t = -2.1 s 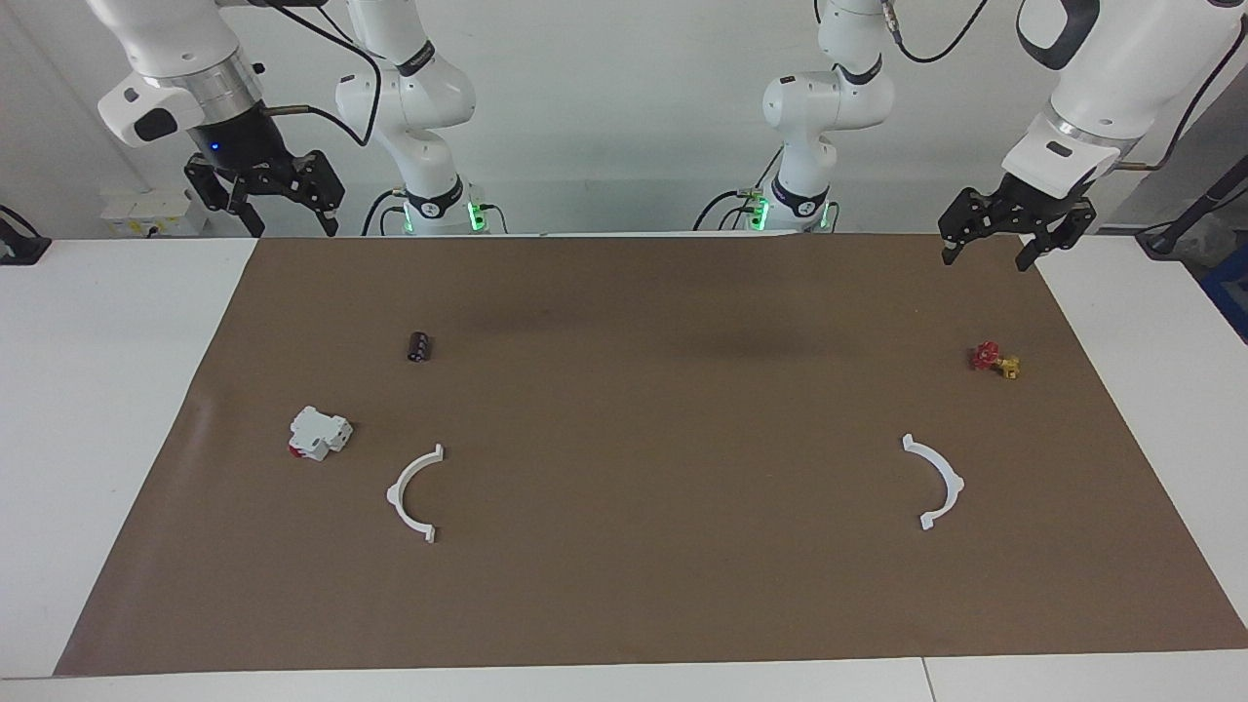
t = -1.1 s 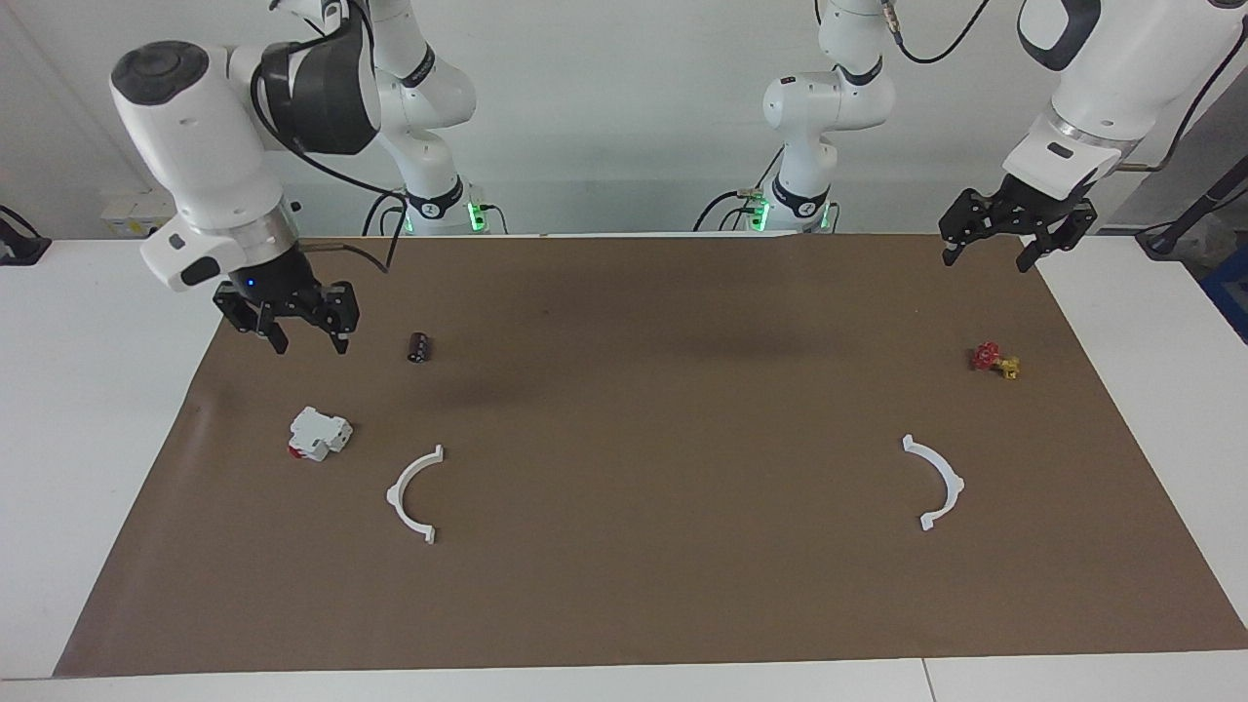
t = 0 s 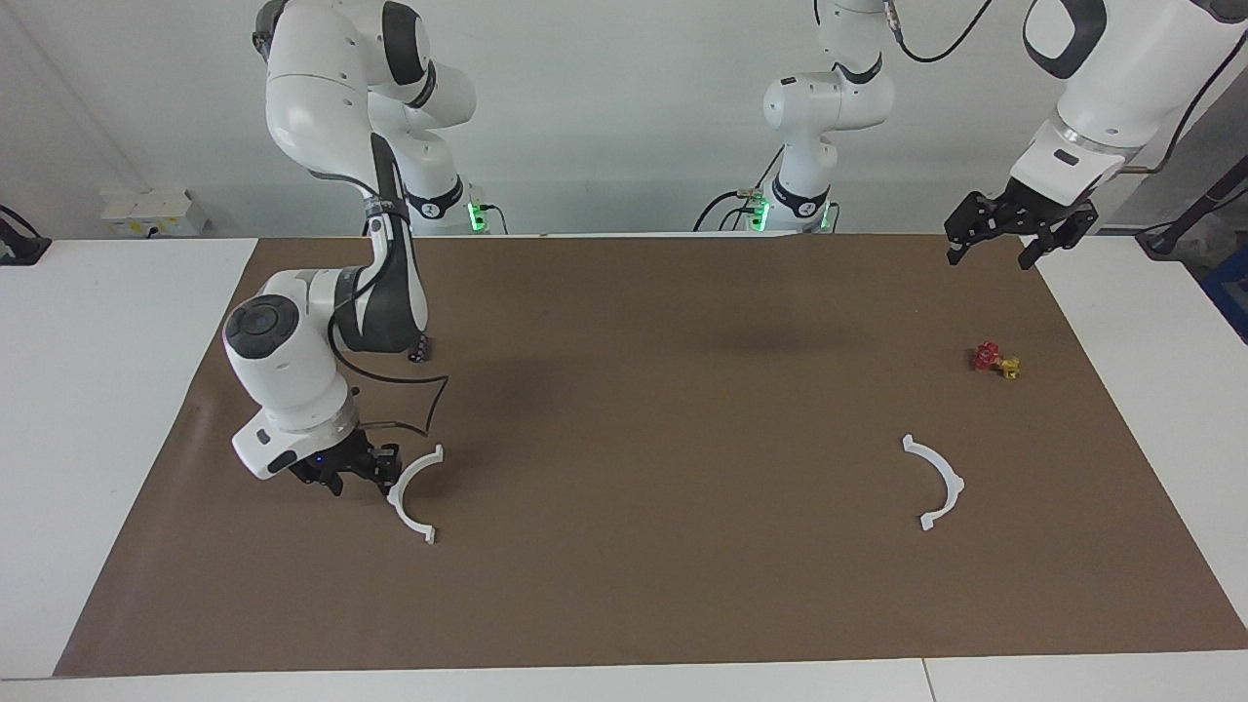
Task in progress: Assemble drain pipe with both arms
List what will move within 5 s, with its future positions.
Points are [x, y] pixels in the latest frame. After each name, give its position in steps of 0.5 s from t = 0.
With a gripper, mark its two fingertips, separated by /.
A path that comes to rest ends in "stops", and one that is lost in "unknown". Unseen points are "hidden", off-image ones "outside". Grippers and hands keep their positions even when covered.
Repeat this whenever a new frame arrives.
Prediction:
white half-ring pipe clamp: [413, 491] [413, 491] [414, 491] [416, 484] [424, 486] [443, 486] [524, 466] [624, 439] [648, 438] stops
white half-ring pipe clamp: [936, 482] [936, 482] [936, 482] [936, 482] [936, 482] [936, 482] [936, 482] [936, 482] [936, 483] [935, 482] [908, 479]
robot's left gripper: [960, 258]/[1026, 262] [991, 269]/[1055, 266] [988, 291]/[1052, 288] [971, 370]/[1030, 371] [953, 430]/[1009, 434] [950, 467]/[998, 471] [947, 477]/[993, 481] [943, 485]/[980, 488] [955, 487]/[967, 488] [956, 486]/[968, 487] [923, 483]/[936, 484]
robot's right gripper: [340, 490]/[384, 490] [359, 489]/[401, 489] [374, 485]/[410, 485] [393, 486]/[404, 486] [396, 491]/[407, 491] [453, 477]/[464, 478] [540, 448]/[551, 450] [611, 431]/[622, 433] [625, 442]/[636, 443] stops

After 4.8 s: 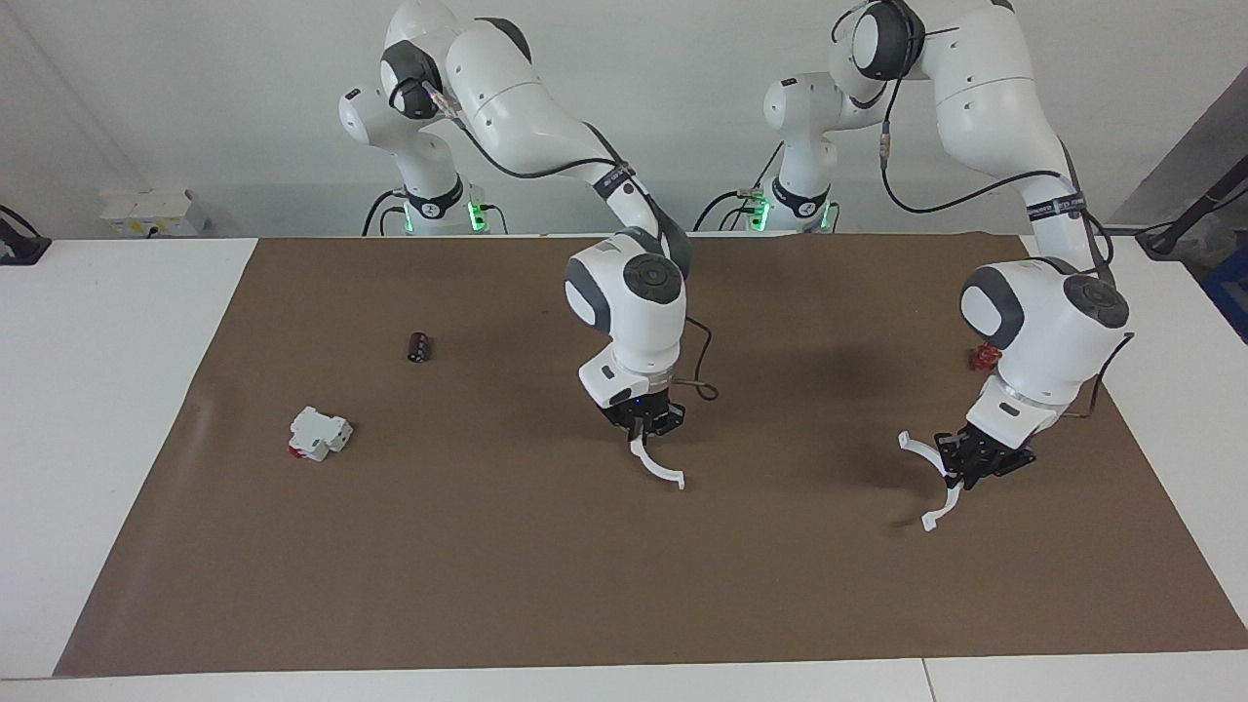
white half-ring pipe clamp: [934, 480] [857, 477] [779, 469] [731, 458] [710, 454] [706, 456] [702, 456] [697, 455] stops
robot's left gripper: [947, 483]/[960, 484] [876, 483]/[889, 484] [792, 475]/[804, 476] [739, 462]/[751, 463] [722, 457]/[733, 457] [719, 462]/[731, 462] [717, 462]/[729, 463] [709, 460]/[720, 461] [705, 459]/[717, 460] [704, 459]/[718, 459] [685, 453]/[739, 455]
robot's right gripper: [632, 440]/[642, 443] [619, 438]/[651, 446] [572, 446]/[618, 455] [446, 403]/[502, 409] [323, 302]/[386, 304] [318, 249]/[380, 250] [321, 254]/[388, 253] [279, 262]/[347, 261] stops

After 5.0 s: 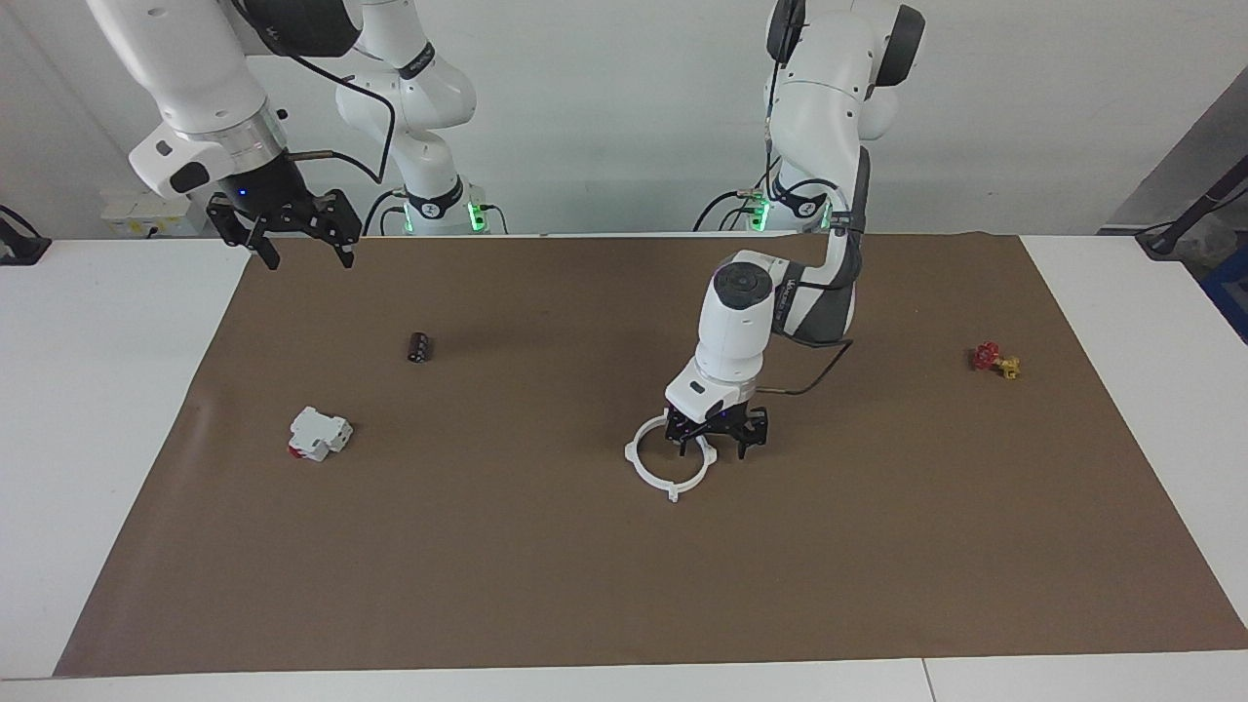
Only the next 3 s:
robot's left gripper: [686, 452]/[740, 455] [747, 430]/[805, 429] [852, 378]/[914, 379] [949, 318]/[1012, 322] [983, 270]/[1054, 276] [978, 254]/[1047, 258] [971, 255]/[1039, 259]

